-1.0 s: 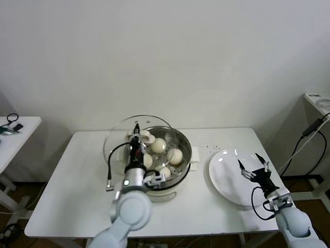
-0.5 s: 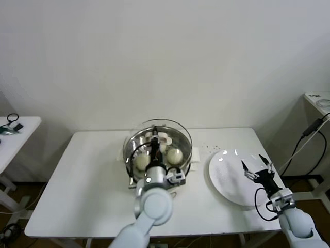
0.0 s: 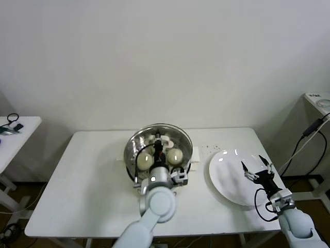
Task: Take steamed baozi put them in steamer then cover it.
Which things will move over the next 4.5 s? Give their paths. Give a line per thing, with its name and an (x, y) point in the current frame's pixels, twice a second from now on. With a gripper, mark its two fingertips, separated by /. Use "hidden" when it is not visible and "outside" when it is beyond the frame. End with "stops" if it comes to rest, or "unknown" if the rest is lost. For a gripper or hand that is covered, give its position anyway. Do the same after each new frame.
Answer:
robot's left gripper: (157, 130)/(157, 131) (157, 131)/(157, 133) (156, 132)/(156, 134) (157, 134)/(157, 135) (157, 133)/(157, 137) (153, 129)/(155, 142) (145, 131)/(149, 147) (113, 135)/(128, 149) (83, 152)/(107, 158) (67, 168)/(92, 168)
robot's right gripper: (260, 156)/(242, 162) (259, 157)/(241, 163) (258, 158)/(241, 163) (258, 158)/(240, 164) (258, 159)/(240, 165) (259, 160)/(241, 166) (261, 162)/(243, 167) (260, 163)/(241, 168) (256, 164)/(238, 170) (254, 163)/(236, 169)

